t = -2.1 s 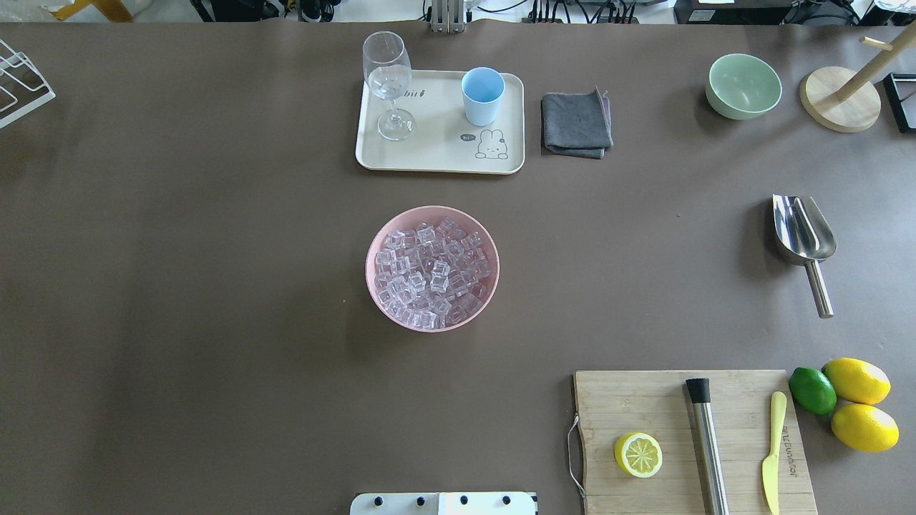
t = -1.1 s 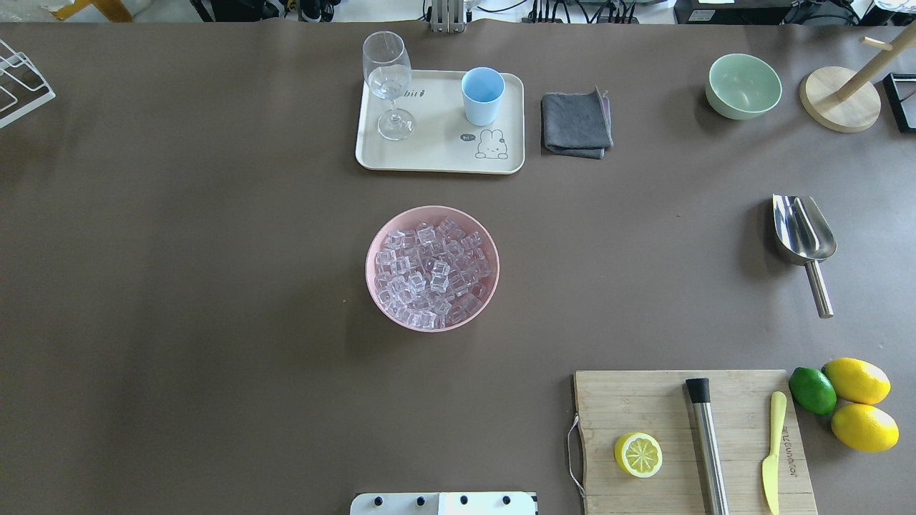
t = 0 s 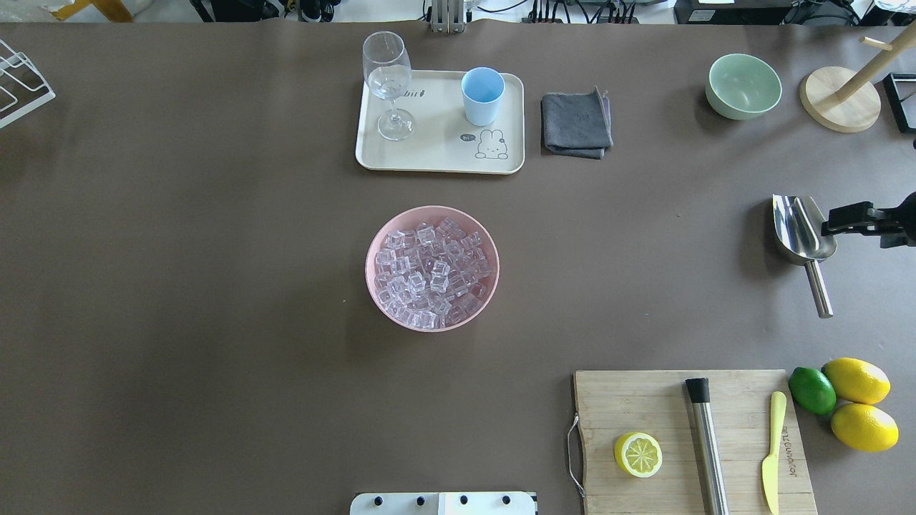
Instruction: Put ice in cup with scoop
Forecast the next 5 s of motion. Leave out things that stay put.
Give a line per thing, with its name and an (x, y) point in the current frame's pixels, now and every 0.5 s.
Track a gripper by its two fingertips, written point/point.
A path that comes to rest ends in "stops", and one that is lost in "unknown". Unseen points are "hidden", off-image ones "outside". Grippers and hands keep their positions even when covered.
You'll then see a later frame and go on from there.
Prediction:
metal scoop: (806, 243) (806, 243) (806, 243) (806, 243) (806, 244) (802, 251) (812, 243) (834, 214) (813, 191) (727, 187) (690, 199)
robot's left gripper: outside outside (27, 191)/(54, 226) (141, 213)/(155, 256) (202, 237)/(204, 285) (248, 255)/(246, 303) (280, 253)/(276, 301) (306, 263)/(300, 312) (329, 273)/(322, 323) (346, 271)/(339, 322) (360, 259)/(354, 309)
robot's right gripper: (843, 230)/(899, 239) (800, 250)/(853, 261) (803, 272)/(855, 282) (790, 286)/(837, 294) (793, 297)/(818, 301) (799, 313)/(812, 314) (837, 294)/(850, 292) (874, 265)/(886, 260) (881, 252)/(891, 243) (815, 219)/(821, 205) (735, 229)/(738, 213)

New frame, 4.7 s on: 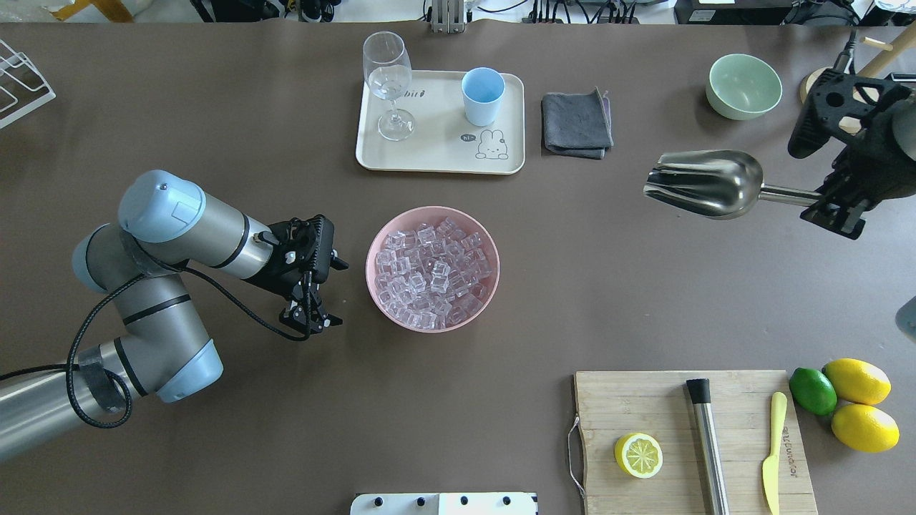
metal scoop: (727, 187) (655, 209) (578, 257) hidden hidden hidden hidden hidden hidden hidden (461, 272)
robot's left gripper: (354, 264)/(346, 315) (362, 257)/(356, 307) (362, 257)/(356, 306) (363, 257)/(358, 307) stops
robot's right gripper: (773, 219)/(777, 205) (711, 241)/(713, 225) (657, 260)/(657, 243) (597, 268)/(596, 251) (593, 260)/(593, 244) (559, 249)/(559, 233) (555, 246)/(555, 231) (546, 255)/(547, 240) (535, 261)/(536, 246) (539, 272)/(541, 257) (534, 277)/(536, 263)

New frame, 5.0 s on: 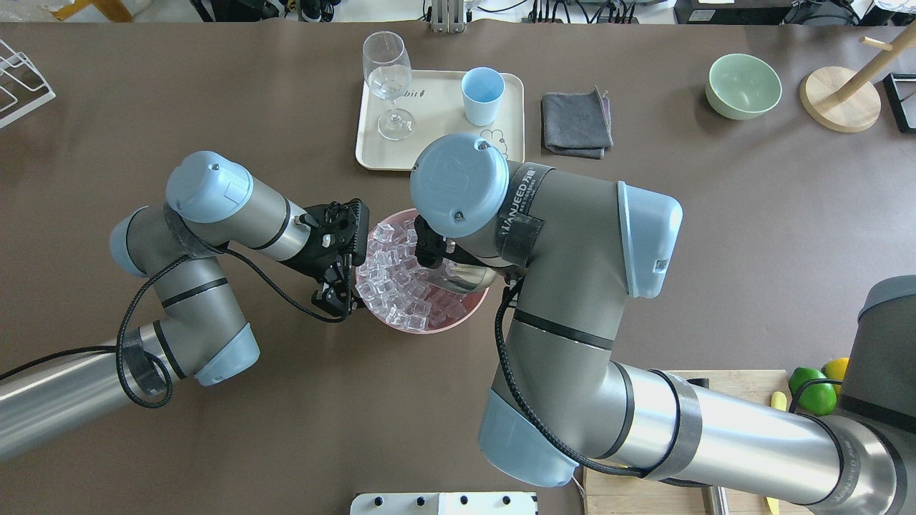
metal scoop: (461, 272) (474, 272) (475, 271) (476, 271) (475, 269) (471, 266) (469, 261) (482, 241) (521, 171) (522, 104) (526, 90)
robot's left gripper: (369, 256)/(364, 305) (369, 256)/(364, 305) (369, 256)/(364, 305) (369, 256)/(364, 305) (369, 256)/(364, 305) (368, 256)/(363, 306) (368, 256)/(363, 305) (368, 256)/(363, 305) (368, 255)/(363, 304) (359, 248)/(355, 297) (325, 243)/(320, 292)
robot's right gripper: (534, 277)/(536, 263) (541, 285)/(543, 271) (541, 293)/(544, 281) (537, 309)/(541, 297) (540, 308)/(544, 296) (538, 306)/(542, 295) (540, 310)/(544, 298) (562, 277)/(568, 266) (580, 213)/(589, 204) (561, 167)/(571, 159) (572, 152)/(581, 145)

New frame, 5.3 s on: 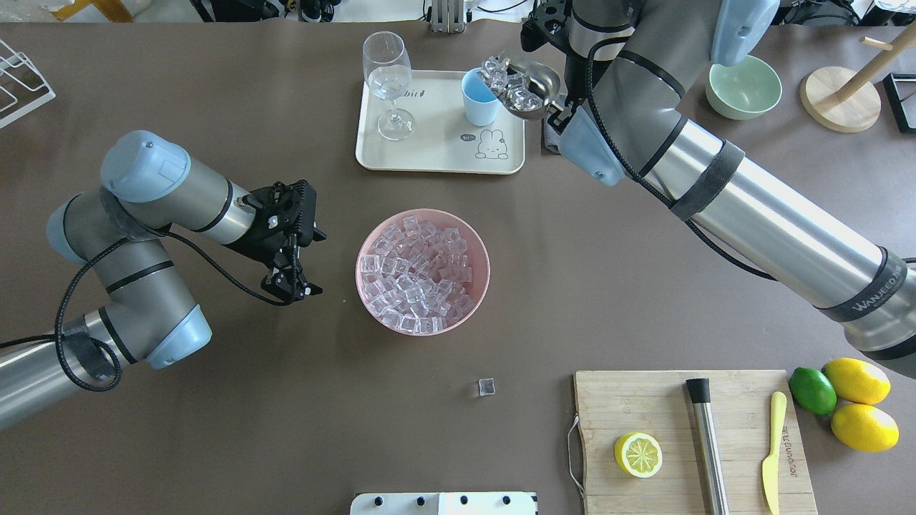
metal scoop: (530, 90) (527, 81) hidden hidden hidden hidden hidden (641, 110) (784, 134) (861, 165) (901, 199)
robot's left gripper: (303, 241)/(298, 291) (254, 222)/(256, 271) (211, 217)/(221, 261) (147, 201)/(178, 229) outside outside outside outside outside outside outside
robot's right gripper: (580, 150)/(589, 143) (584, 137)/(592, 130) (595, 133)/(603, 124) (598, 125)/(606, 116) (604, 118)/(613, 108) (605, 117)/(614, 108) (606, 122)/(614, 112) (670, 163)/(681, 154) (791, 200)/(804, 196) (892, 248)/(905, 247) (909, 268)/outside

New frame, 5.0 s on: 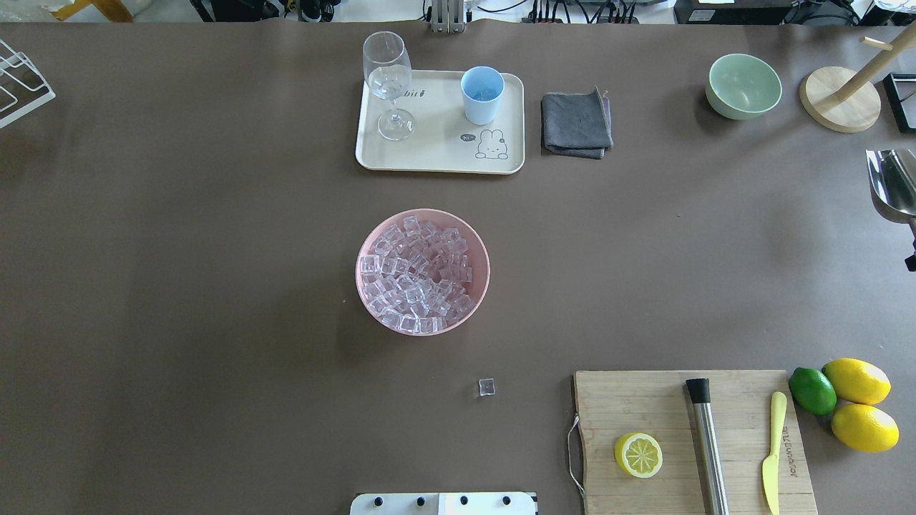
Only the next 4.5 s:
metal scoop: (902, 199) (891, 202) (881, 206) (869, 210) (847, 219) stops
robot's right gripper: (909, 268)/outside (894, 271)/(907, 272) (876, 276)/(888, 276) (870, 271)/(881, 272) (858, 265)/(889, 266) (903, 243)/outside outside outside outside outside

